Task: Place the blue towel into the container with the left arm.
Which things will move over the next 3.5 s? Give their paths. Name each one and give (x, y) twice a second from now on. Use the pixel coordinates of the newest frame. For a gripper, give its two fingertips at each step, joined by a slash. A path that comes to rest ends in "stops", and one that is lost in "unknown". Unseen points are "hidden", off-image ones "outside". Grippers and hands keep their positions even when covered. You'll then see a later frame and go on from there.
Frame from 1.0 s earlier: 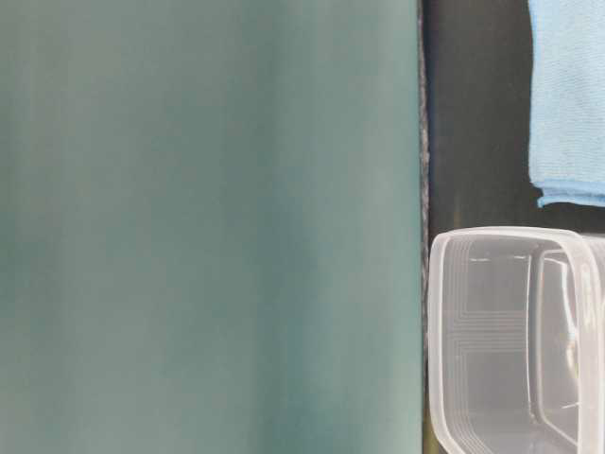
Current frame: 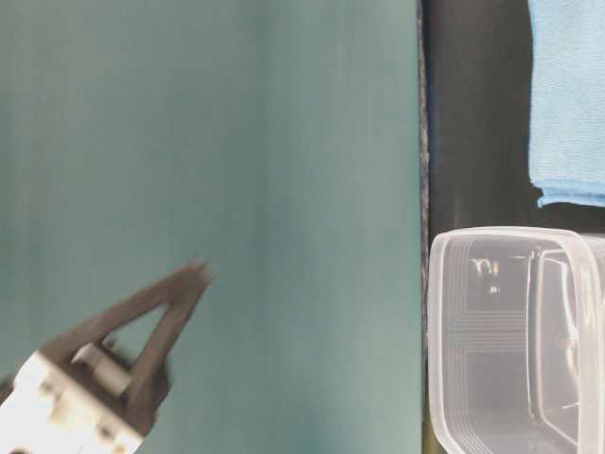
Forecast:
blue towel: (568, 102) (568, 102) (568, 102) (450, 113) (331, 125) (403, 199) (476, 273) (548, 348)
robot gripper: (208, 268)/(204, 265) (455, 94)/(446, 89) (603, 45)/(603, 45) (452, 78)/(449, 75) (299, 110)/(293, 104) (330, 198)/(317, 187) (360, 287)/(342, 271) (391, 375)/(366, 354)

